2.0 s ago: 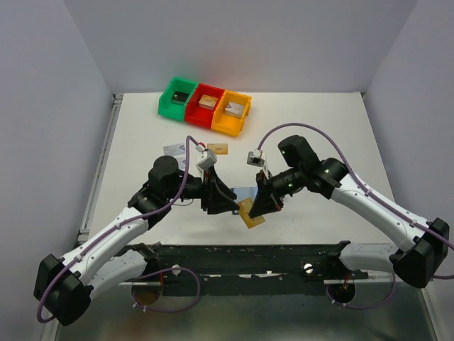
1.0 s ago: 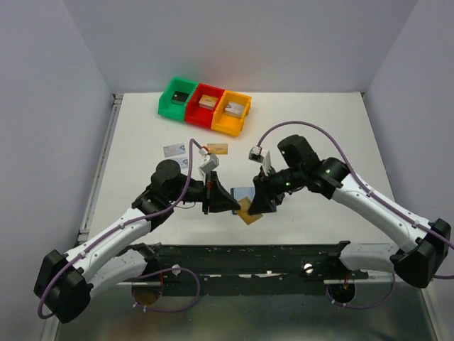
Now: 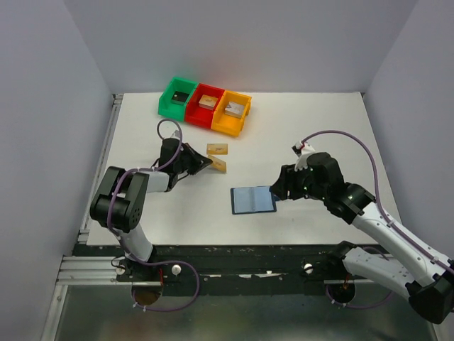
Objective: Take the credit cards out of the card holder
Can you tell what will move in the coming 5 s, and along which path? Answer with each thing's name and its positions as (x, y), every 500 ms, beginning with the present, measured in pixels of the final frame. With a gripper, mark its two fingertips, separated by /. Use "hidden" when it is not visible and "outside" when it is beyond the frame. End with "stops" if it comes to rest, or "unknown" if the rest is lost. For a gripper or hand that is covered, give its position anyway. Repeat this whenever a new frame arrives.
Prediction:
robot's left gripper: (211, 160)/(211, 160) (211, 159)/(211, 159) (209, 162)/(212, 158) (193, 158)/(204, 149) (191, 168)/(208, 160) (216, 187)/(230, 186) (223, 193)/(235, 194) (228, 195)/(240, 196) (231, 197)/(243, 198) (236, 198)/(248, 201) (241, 197)/(252, 201)
robot's right gripper: (271, 188)/(281, 185) (269, 188)/(280, 186) (269, 189)/(280, 186) (277, 183)/(295, 183) (277, 190)/(291, 189) (278, 195)/(285, 196) (279, 201)/(279, 201) stops

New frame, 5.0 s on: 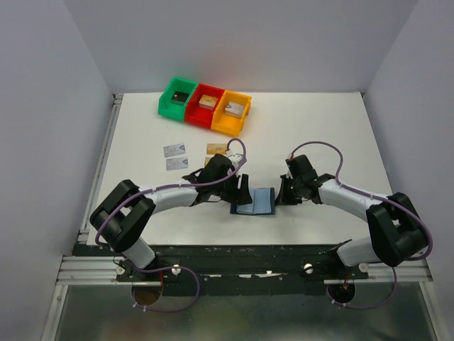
blue card holder: (253, 201) (249, 202) (246, 203) stops
robot's left gripper: (241, 197)/(252, 201) (248, 196)/(259, 201) (233, 198)/(245, 201) (228, 199)/(240, 201) (226, 199)/(239, 201) (223, 200)/(236, 202) (228, 200)/(241, 202) (233, 199)/(245, 202) (238, 198)/(249, 202) (245, 196)/(256, 201) (235, 196)/(248, 200)

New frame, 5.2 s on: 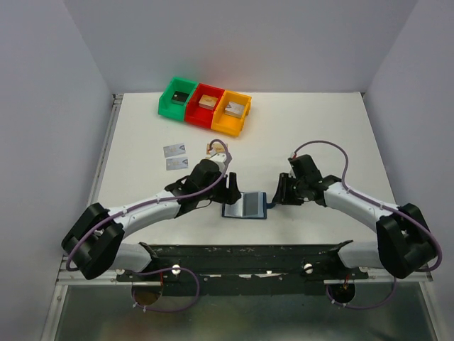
robot's left gripper: (227, 192)/(241, 195) (236, 186)/(239, 187) (238, 198)/(238, 198) (235, 201)/(235, 201) (236, 197)/(236, 197) (244, 190)/(249, 192) (246, 196)/(254, 200) (247, 196)/(259, 202) (246, 198)/(258, 204) (243, 197)/(255, 203) (241, 193)/(253, 199)
robot's right gripper: (273, 201)/(282, 202) (268, 193)/(270, 193) (264, 199)/(269, 199) (272, 196)/(283, 196) (273, 200)/(279, 200) (274, 199)/(274, 199) (271, 198)/(271, 198) stops

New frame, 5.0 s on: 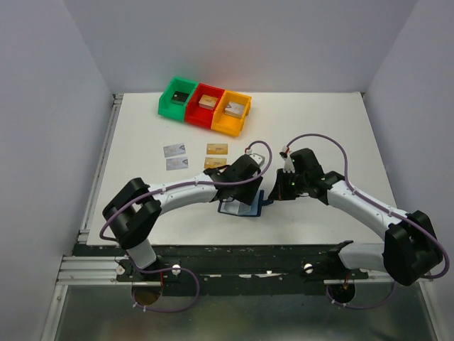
black credit card: (245, 202) (241, 202) (237, 202) stops
robot's left gripper: (240, 193)/(253, 199) (232, 193)/(244, 199) (214, 198)/(227, 201) (219, 185)/(225, 186) (228, 194)/(228, 194) (226, 198)/(226, 198) stops
robot's right gripper: (270, 198)/(270, 198) (270, 197)/(270, 197) (271, 197)/(271, 197) (264, 183)/(267, 183) (242, 194)/(243, 194) (239, 199)/(244, 200) stops

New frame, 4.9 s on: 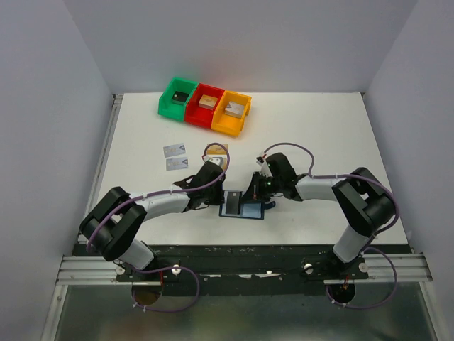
black credit card: (233, 202) (236, 202) (235, 202) (233, 202) (234, 202) (235, 202) (239, 201) (241, 201) (249, 194) (262, 183) (260, 168)
robot's left gripper: (223, 199)/(223, 199) (224, 199)/(224, 199) (226, 198)/(226, 198) (227, 198)/(227, 198) (227, 197)/(227, 197) (227, 197)/(227, 197) (227, 198)/(227, 198) (227, 198)/(227, 198) (228, 198)/(228, 198) (225, 188)/(240, 190) (232, 175)/(244, 180)
robot's right gripper: (241, 201)/(241, 201) (243, 201)/(243, 201) (239, 200)/(241, 201) (237, 201)/(240, 202) (234, 200)/(237, 202) (235, 200)/(237, 201) (240, 200)/(241, 201) (242, 201)/(243, 201) (252, 200)/(252, 200) (264, 184)/(264, 184) (262, 170)/(262, 170)

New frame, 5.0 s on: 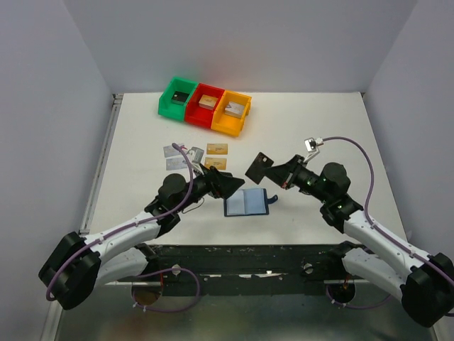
black credit card: (260, 168) (256, 165) (254, 167) (253, 168) (251, 173) (250, 185) (246, 187) (230, 166) (229, 160) (229, 161) (245, 144)
robot's left gripper: (232, 175)/(244, 179) (241, 171)/(246, 180) (246, 174)/(248, 177) (248, 174)/(249, 175) (238, 164)/(242, 172) (246, 174)/(246, 176) (247, 176)/(247, 176) (219, 152)/(219, 152) (219, 150)/(219, 150) (221, 151)/(221, 151) (187, 145)/(196, 144)
robot's right gripper: (262, 170)/(262, 170) (259, 166)/(259, 166) (256, 167)/(256, 167) (256, 169)/(256, 169) (251, 171)/(251, 171) (253, 186)/(253, 186) (253, 185)/(257, 181) (254, 172)/(256, 171) (240, 170)/(241, 168) (237, 169)/(237, 169) (251, 151)/(251, 151)

